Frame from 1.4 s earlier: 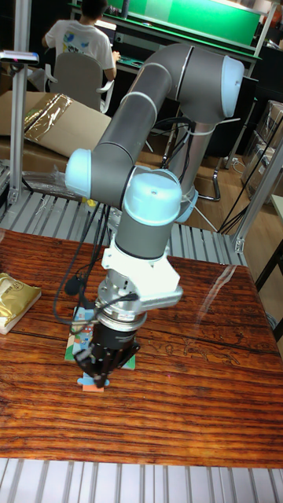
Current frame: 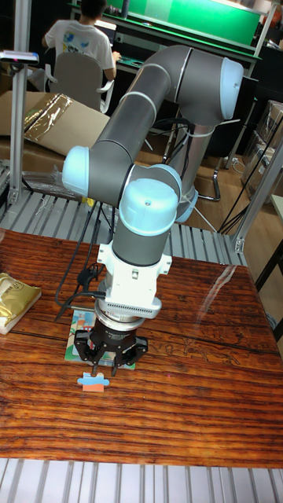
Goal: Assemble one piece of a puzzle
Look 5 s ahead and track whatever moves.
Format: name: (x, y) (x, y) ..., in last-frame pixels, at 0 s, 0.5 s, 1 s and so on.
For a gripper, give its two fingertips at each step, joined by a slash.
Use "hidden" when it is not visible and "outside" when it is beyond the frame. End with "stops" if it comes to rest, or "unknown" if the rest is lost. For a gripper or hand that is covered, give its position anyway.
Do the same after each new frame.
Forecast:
black two-finger gripper: (94, 376)/(113, 376) (94, 376)/(110, 376) (94, 376)/(108, 376) (94, 375)/(105, 375) (93, 377)/(104, 377) (88, 382)/(106, 382) (83, 387)/(107, 387) (81, 387)/(109, 387) (79, 387)/(111, 387) (76, 387)/(113, 387) (76, 387)/(113, 387)

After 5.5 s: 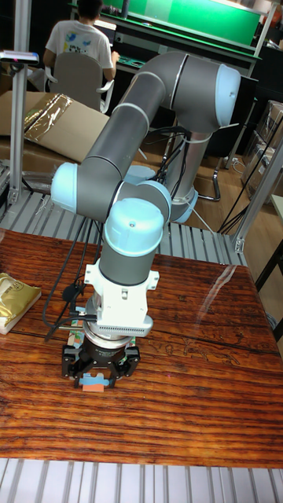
black two-finger gripper: (76, 387)/(112, 387) (77, 388)/(110, 388) (77, 387)/(111, 388) (75, 387)/(111, 387) (73, 386)/(109, 387) stops

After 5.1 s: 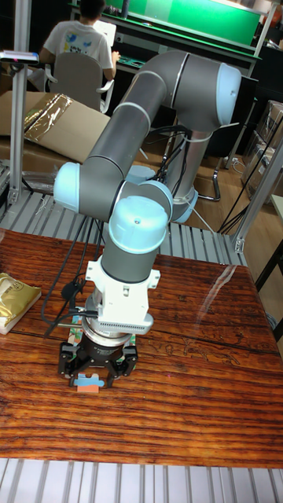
blue and orange puzzle piece: (88, 383) (88, 383) (88, 383) (88, 384) (85, 384) (81, 385) stops
black two-finger gripper: (71, 386)/(109, 387) (70, 387)/(108, 388) (70, 388)/(107, 389) (70, 389)/(106, 390) (73, 390)/(103, 392) (77, 391)/(100, 393) (79, 390)/(102, 392) (81, 388)/(104, 390) (82, 386)/(104, 389) (81, 384)/(103, 387) (72, 382)/(98, 386)

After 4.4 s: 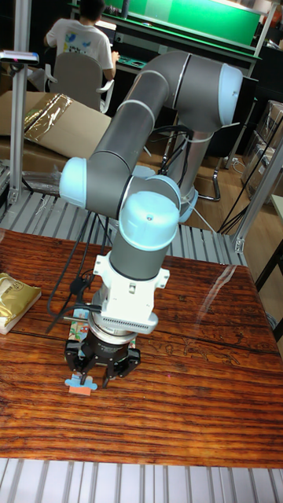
black two-finger gripper: (82, 385)/(104, 388) (74, 382)/(99, 386) (65, 380)/(94, 384) (57, 378)/(90, 383) (61, 381)/(94, 386) (64, 384)/(99, 388) (65, 386)/(101, 390) (64, 387)/(101, 391) (62, 388)/(101, 391) stops

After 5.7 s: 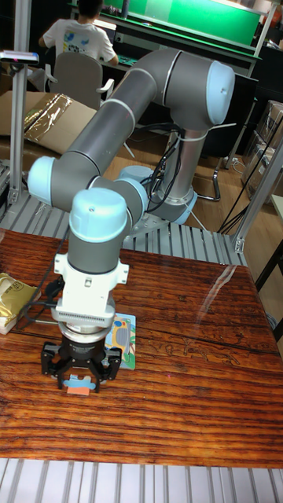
blue and orange puzzle piece: (79, 385) (76, 386) (73, 387) (65, 386) (61, 386) stops
black two-finger gripper: (60, 389)/(97, 392) (57, 388)/(93, 394) (56, 387)/(89, 395) (57, 386)/(83, 391) (55, 385)/(80, 390) (49, 386)/(82, 390) (43, 385)/(83, 389) (39, 384)/(83, 388) (40, 385)/(82, 389) (40, 386)/(82, 390) (40, 387)/(81, 391)

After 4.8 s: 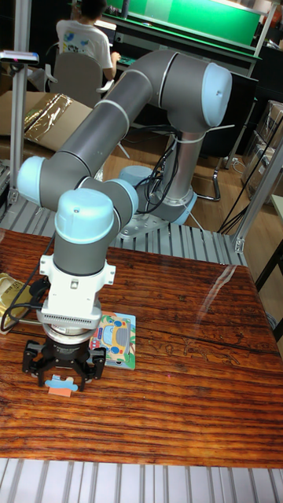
blue and orange puzzle piece: (61, 386) (60, 387) (60, 388) (59, 388) (60, 387) (62, 383) (64, 379) (66, 373) (69, 369) (71, 368) (73, 366)
black two-finger gripper: (40, 387)/(81, 391) (40, 387)/(80, 392) (40, 388)/(78, 394) (40, 388)/(77, 394) (41, 386)/(78, 392) (43, 382)/(80, 388) (45, 378)/(82, 384) (49, 372)/(84, 379) (51, 368)/(87, 375) (54, 366)/(89, 373) (56, 365)/(91, 372)

